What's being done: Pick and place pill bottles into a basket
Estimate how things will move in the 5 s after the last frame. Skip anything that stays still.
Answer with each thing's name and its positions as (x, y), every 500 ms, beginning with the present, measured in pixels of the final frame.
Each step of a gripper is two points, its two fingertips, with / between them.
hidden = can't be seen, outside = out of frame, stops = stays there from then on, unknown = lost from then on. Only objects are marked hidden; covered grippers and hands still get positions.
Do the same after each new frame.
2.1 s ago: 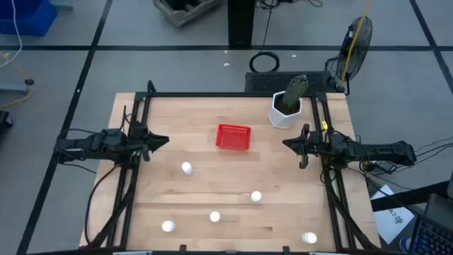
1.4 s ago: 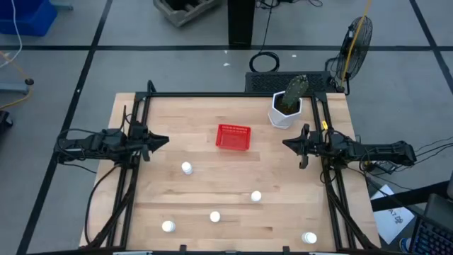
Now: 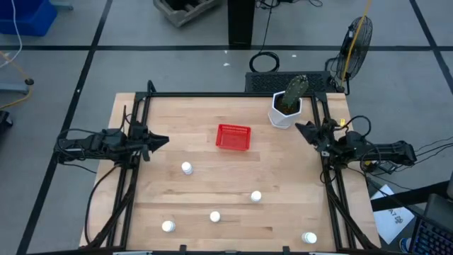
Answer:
white pill bottle: (256, 196) (256, 196) (256, 196) (256, 196) (256, 196) (256, 196) (256, 196) (253, 199) (251, 197) (245, 181) (243, 165)
robot's right gripper: (298, 122)/(298, 122) (276, 133)/(275, 131) (258, 192)/(255, 177) (252, 202)/(248, 185) (256, 200)/(253, 184) (255, 200)/(252, 186) (257, 200)/(255, 190) (253, 202)/(251, 193) (251, 200)/(250, 193) (244, 182)/(245, 175) (239, 143)/(242, 137)

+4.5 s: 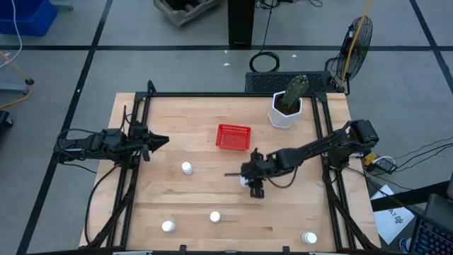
white pill bottle: (245, 181) (243, 165) (242, 149) (240, 133) stops
robot's right gripper: (244, 182)/(245, 175) (239, 143)/(242, 137) (238, 131)/(241, 126) (238, 135)/(242, 129) (238, 135)/(242, 128) (233, 131)/(238, 123) (268, 175)/(268, 164) (308, 235)/(305, 222) (312, 245)/(312, 233) (311, 248)/(311, 232) (311, 249)/(311, 231)

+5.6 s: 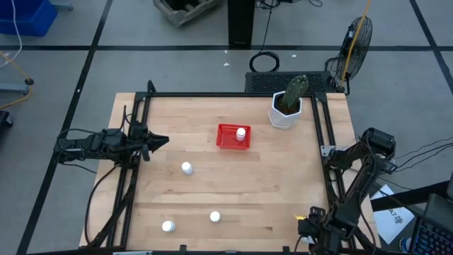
white pill bottle: (309, 238) (307, 237) (305, 235) (284, 196) (258, 161) (242, 140) (240, 140) (241, 142) stops
robot's right gripper: (309, 248)/(309, 232) (311, 246)/(311, 234) (308, 240)/(308, 231) (286, 199)/(287, 191) (260, 163)/(261, 155) (244, 141)/(245, 134) (243, 142)/(243, 135) (245, 143)/(245, 136) stops

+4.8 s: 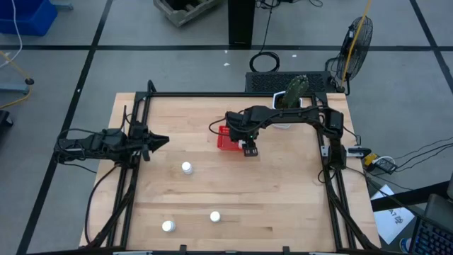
robot's left gripper: (169, 138)/(169, 140) (169, 138)/(169, 140) (169, 138)/(169, 140) (169, 138)/(169, 140) (169, 138)/(169, 140) (159, 119)/(158, 120) (150, 106)/(149, 107) (181, 121)/(185, 129) (182, 142)/(192, 154) (186, 154)/(193, 167) (181, 160)/(189, 170)
robot's right gripper: (245, 147)/(245, 138) (250, 145)/(250, 136) (252, 145)/(252, 144) (279, 152)/(279, 152) (285, 146)/(285, 146) (280, 152)/(280, 152) stops

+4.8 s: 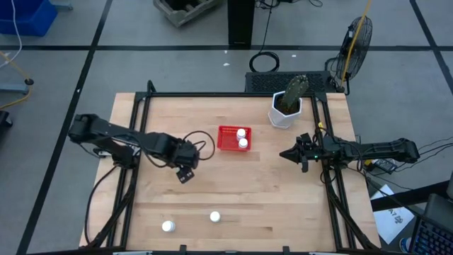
white pill bottle: hidden hidden hidden hidden hidden hidden hidden hidden hidden (207, 161) (206, 136)
robot's left gripper: (179, 159)/(187, 170) (182, 158)/(190, 168) (182, 164)/(190, 173) (185, 164)/(192, 173) (186, 161)/(193, 171) (185, 162)/(192, 171) (186, 162)/(192, 171) (188, 165)/(192, 170) (191, 165)/(195, 170) (199, 158)/(203, 163) (209, 143)/(210, 145)

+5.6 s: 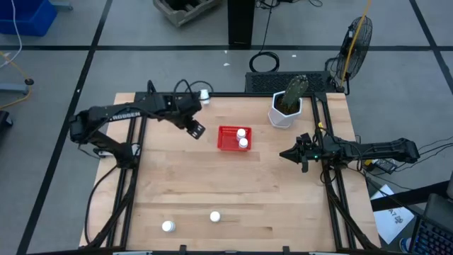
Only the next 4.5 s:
white pill bottle: (205, 97) (210, 100) (216, 104) (220, 106) (226, 103) (231, 102) (236, 101) (235, 101) (231, 102) (224, 103)
robot's left gripper: (192, 124)/(197, 128) (195, 109)/(206, 114) (208, 111)/(219, 111) (213, 106)/(224, 104) (219, 100)/(231, 99) (224, 106)/(236, 106) (223, 109)/(234, 112) (207, 134)/(210, 145) (214, 180)/(216, 194) (212, 206)/(217, 220)

